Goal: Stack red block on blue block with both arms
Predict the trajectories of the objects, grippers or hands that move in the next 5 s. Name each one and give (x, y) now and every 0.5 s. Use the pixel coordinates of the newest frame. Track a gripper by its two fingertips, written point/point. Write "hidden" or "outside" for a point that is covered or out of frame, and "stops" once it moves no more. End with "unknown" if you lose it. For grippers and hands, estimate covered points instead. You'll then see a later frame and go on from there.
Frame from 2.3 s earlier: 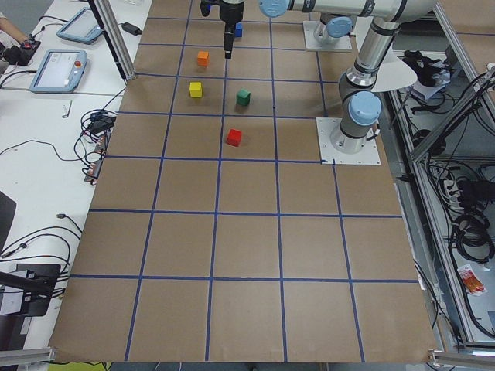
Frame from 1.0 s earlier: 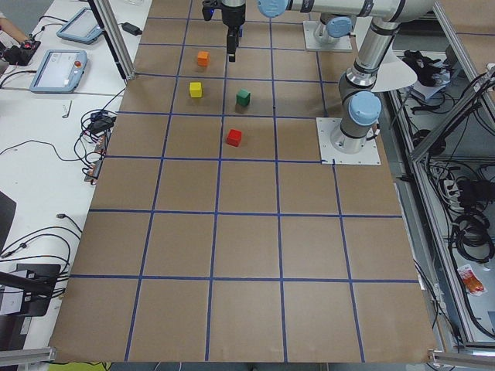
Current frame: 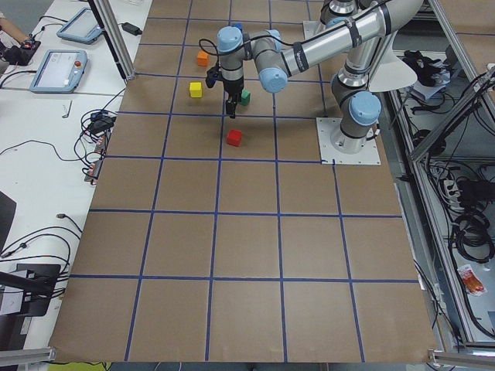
red block: (234, 138) (234, 138) (234, 137) (232, 133) (230, 129) (229, 108) (228, 86) (227, 74) stops
robot's left gripper: (233, 117)/(240, 102) (237, 135)/(244, 120) (235, 141)/(241, 126) (233, 143)/(239, 129) (230, 135)/(234, 126) (225, 93)/(226, 85) (231, 77)/(231, 69) (231, 78)/(230, 71) (222, 78)/(223, 65) (215, 77)/(218, 62) (227, 71)/(231, 56)
robot's right gripper: outside outside outside outside outside outside outside outside outside outside (237, 9)/outside

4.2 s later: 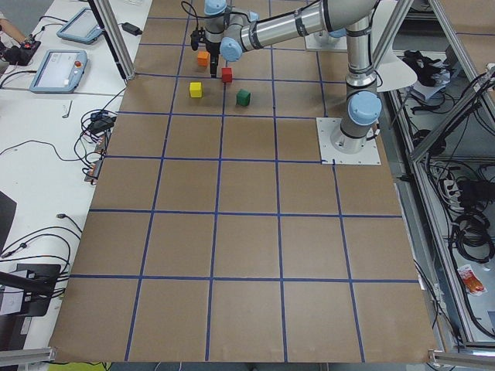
red block: (227, 75) (227, 75) (227, 75) (227, 75) (227, 75) (227, 75) (227, 75) (226, 72) (223, 57) (220, 42) (218, 34)
robot's left gripper: (216, 77)/(218, 63) (221, 77)/(225, 62) (228, 67)/(233, 52) (225, 58)/(229, 43) (225, 59)/(227, 44) (227, 60)/(229, 45) (231, 62)/(232, 47) stops
robot's right gripper: outside outside (232, 23)/(232, 12) (228, 45)/(228, 35) (228, 62)/(227, 52) (228, 72)/(227, 61) (230, 78)/(230, 68) (231, 80)/(231, 70) (230, 78)/(230, 72) (223, 53)/(224, 47) (224, 27)/(225, 21)

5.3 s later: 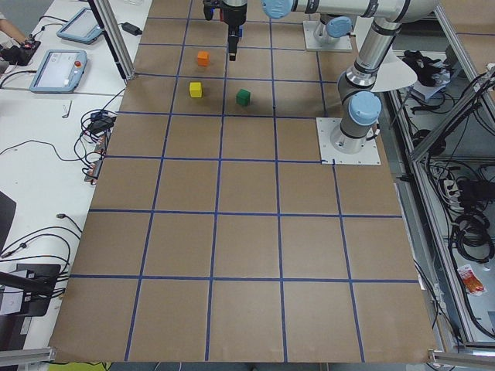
robot's right gripper: (229, 20)/(231, 14) (239, 19)/(239, 13) (242, 23)/(241, 17) (243, 24)/(242, 18) (244, 26)/(244, 20) (244, 26)/(243, 21) (244, 27)/(243, 19) (243, 22)/(241, 13) (242, 8)/outside outside outside

